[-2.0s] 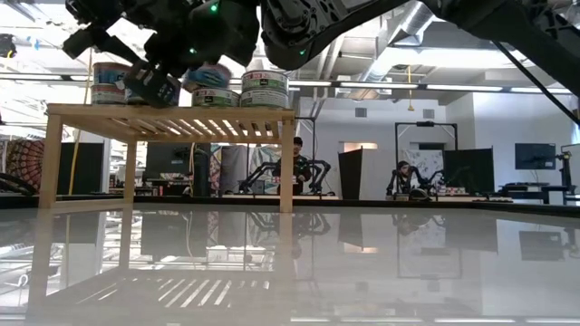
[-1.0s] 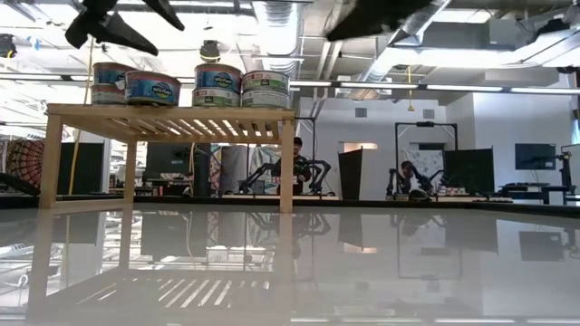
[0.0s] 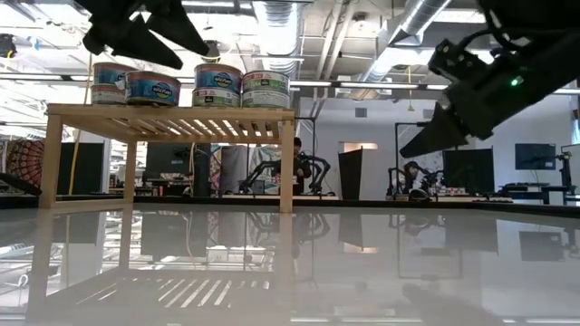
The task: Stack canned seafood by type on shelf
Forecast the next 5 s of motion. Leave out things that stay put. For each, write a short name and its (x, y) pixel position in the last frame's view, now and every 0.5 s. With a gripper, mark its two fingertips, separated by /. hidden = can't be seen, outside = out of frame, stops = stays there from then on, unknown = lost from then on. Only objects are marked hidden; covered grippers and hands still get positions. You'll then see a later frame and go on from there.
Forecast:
robot's left gripper: (185, 63)/(207, 50) (184, 47)/(203, 35) (189, 25)/outside (198, 26)/(216, 2) (196, 36)/(212, 14) (186, 32)/(199, 9) (183, 39)/(197, 16) stops
robot's right gripper: (403, 154)/(403, 154) (354, 142)/(355, 142) (340, 75)/(341, 76) (335, 40)/(336, 43) (283, 23)/(288, 33) (230, 32)/(239, 48) (227, 58)/(233, 66) (232, 64)/(238, 71) (226, 74)/(232, 80) (229, 61)/(234, 67) (232, 78)/(238, 84)

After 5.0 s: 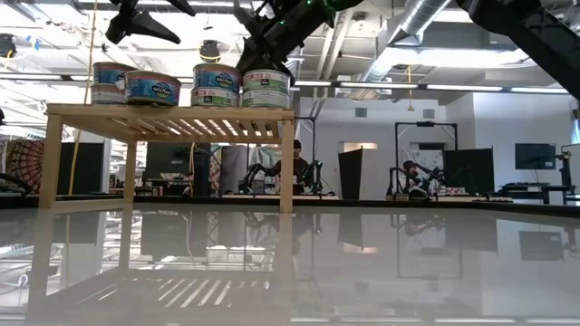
robot's left gripper: (182, 39)/(195, 17) (182, 39)/(195, 17) (182, 39)/(195, 17) (177, 22)/outside (179, 23)/outside (189, 45)/(204, 31) (192, 68)/(204, 61) (194, 80)/(206, 74) (199, 84)/(211, 77) stops
robot's right gripper: (232, 78)/(238, 84) (234, 81)/(235, 81) (232, 78)/(232, 78) (230, 63)/(230, 63) (229, 62)/(233, 67) (245, 67)/(253, 76) (245, 68)/(252, 75) (242, 65)/(249, 73) (245, 70)/(252, 77) (242, 67)/(249, 75) (237, 73)/(243, 80)

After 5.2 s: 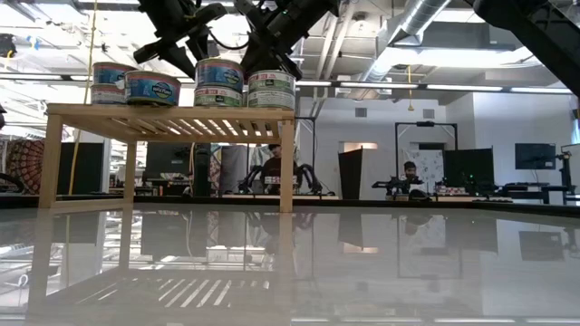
robot's left gripper: (201, 83)/(210, 78) (202, 82)/(210, 78) (206, 80)/(207, 80) (206, 77)/(206, 77) (208, 74)/(208, 74) (198, 53)/(198, 53) (190, 48)/(190, 48) (185, 30)/(187, 27) (173, 32)/(184, 18) (164, 41)/(185, 17) (161, 47)/(188, 22)
robot's right gripper: (238, 74)/(241, 78) (239, 75)/(240, 76) (239, 75)/(239, 75) (238, 74)/(238, 74) (232, 67)/(232, 67) (231, 65)/(236, 71) (233, 66)/(239, 73) (233, 66)/(239, 73) (232, 65)/(239, 73) (239, 73)/(245, 79) (258, 64)/(262, 71)

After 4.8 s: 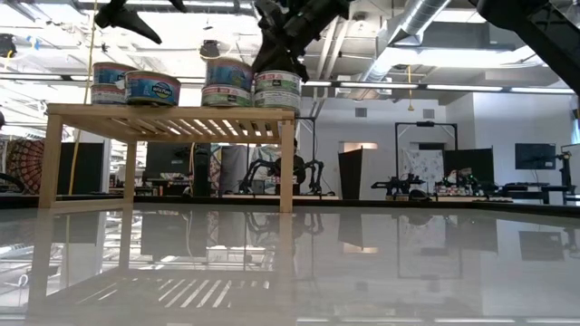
blue Wild Planet tuna can: (229, 73) (230, 75) (230, 75) (230, 75) (225, 75) (213, 74) (208, 73) stops
green and white tuna can: (227, 96) (229, 96) (229, 96) (229, 96) (224, 96) (212, 95) (207, 95) stops
green and white tuna can: (277, 82) (279, 83) (279, 83) (279, 83) (275, 83) (263, 80) (258, 80) stops
green and white tuna can: (277, 101) (279, 102) (279, 102) (279, 102) (275, 102) (263, 100) (258, 99) stops
robot's left gripper: (163, 41)/(186, 14) (166, 51)/(197, 31) (165, 48)/(196, 24) (162, 46)/(192, 22) (159, 43)/(188, 18) (159, 43)/(187, 18) (158, 43)/(187, 18) (159, 43)/(187, 18) (163, 45)/(190, 20) (163, 47)/(189, 22) (162, 49)/(188, 25)
robot's right gripper: (251, 73)/(256, 80) (258, 62)/(262, 69) (323, 77)/(327, 80) (327, 102)/(328, 103) (312, 98)/(313, 99) (287, 95)/(288, 96) (305, 57)/(306, 59) (305, 56)/(306, 57) (300, 42)/(306, 55) (297, 29)/(312, 60) (301, 33)/(317, 63)

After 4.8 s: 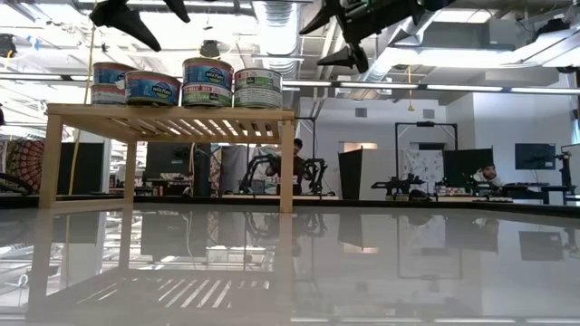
robot's left gripper: (162, 49)/(188, 24) (162, 48)/(188, 25) (162, 48)/(188, 25) (162, 48)/(188, 25) (162, 48)/(188, 24) (163, 48)/(188, 24) (135, 20)/outside (128, 26)/outside stops
robot's right gripper: (301, 34)/(317, 64) (300, 31)/(315, 62) outside/(293, 22) outside outside/(277, 16) outside/(263, 25) (206, 17)/(225, 38) (198, 43)/(217, 61) (196, 53)/(214, 72) (199, 57)/(217, 74) (216, 17)/(236, 42)

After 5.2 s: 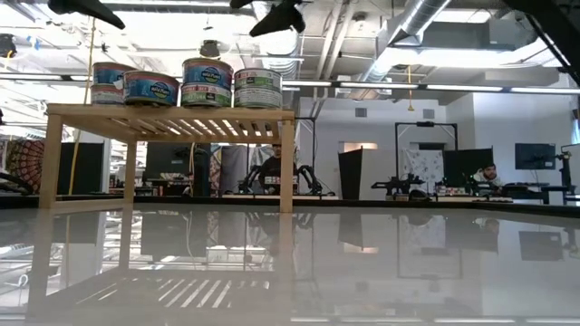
robot's left gripper: (128, 26)/outside (125, 28)/outside (120, 30)/outside (120, 31)/outside (128, 29)/outside (174, 37)/(191, 14) (179, 47)/(187, 36) (172, 60)/(179, 52) (178, 78)/(181, 64) (186, 84)/(188, 73) (185, 86)/(190, 74)
robot's right gripper: (231, 6)/(250, 35) (207, 54)/(227, 70) (203, 83)/(209, 83) (208, 87)/(210, 87) (247, 18)/(248, 19) (272, 33)/(272, 34) (239, 37)/(239, 38) (228, 48)/(229, 49) (231, 52)/(232, 53) (237, 61)/(238, 61) (238, 63)/(239, 64)

